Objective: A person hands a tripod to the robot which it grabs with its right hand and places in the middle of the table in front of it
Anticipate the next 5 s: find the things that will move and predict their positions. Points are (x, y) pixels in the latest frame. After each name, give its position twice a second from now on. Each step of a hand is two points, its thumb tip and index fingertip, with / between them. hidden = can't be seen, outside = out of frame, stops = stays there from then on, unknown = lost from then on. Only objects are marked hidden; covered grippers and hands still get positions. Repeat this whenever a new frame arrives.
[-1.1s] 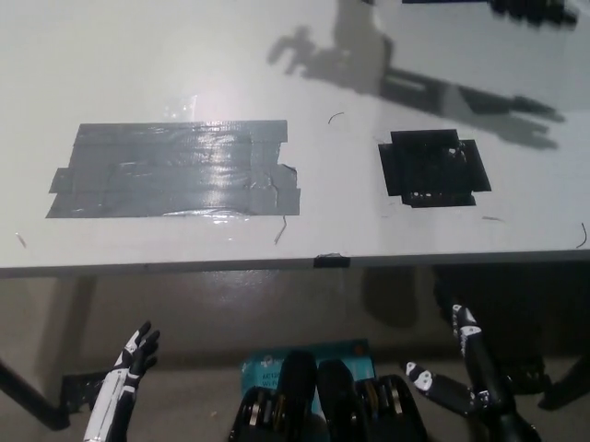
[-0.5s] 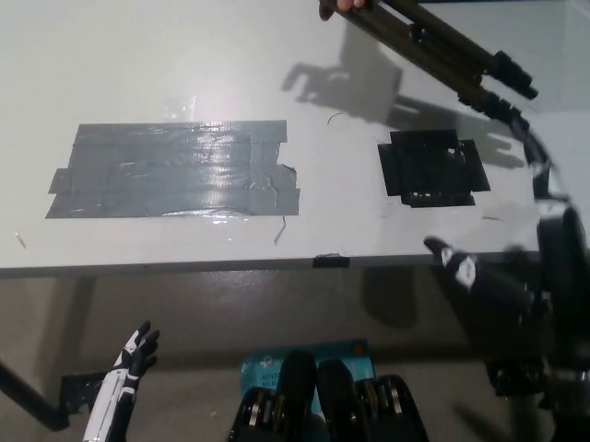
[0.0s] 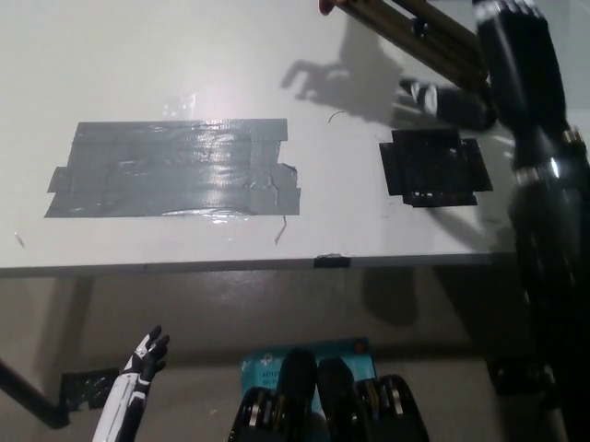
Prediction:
bronze and black tripod: (425, 28) (438, 16) (447, 3) (436, 12) (439, 29) (430, 60) (424, 117) (424, 156) (420, 172) (420, 187) (420, 187)
left robot hand: (163, 363)/(159, 327) (172, 364)/(170, 328) (174, 358)/(172, 323) (177, 355)/(175, 320) (179, 357)/(177, 320) (184, 356)/(179, 319) (190, 350)/(182, 312) (190, 343)/(183, 306) (188, 337)/(184, 303) (188, 324)/(187, 290) (185, 327)/(187, 294)
right robot hand: (401, 83)/(470, 0) (401, 54)/(441, 0) (381, 34)/(429, 0) (395, 40)/(420, 0) (424, 59)/(438, 0) (423, 91)/(430, 31) (413, 151)/(410, 83) (400, 188)/(395, 118) (401, 149)/(418, 89) (423, 51)/(498, 0) (395, 252)/(412, 129)
human hand: (342, 0)/(325, 12) (347, 0)/(328, 5) outside (349, 0)/(337, 17) outside outside outside outside outside outside outside

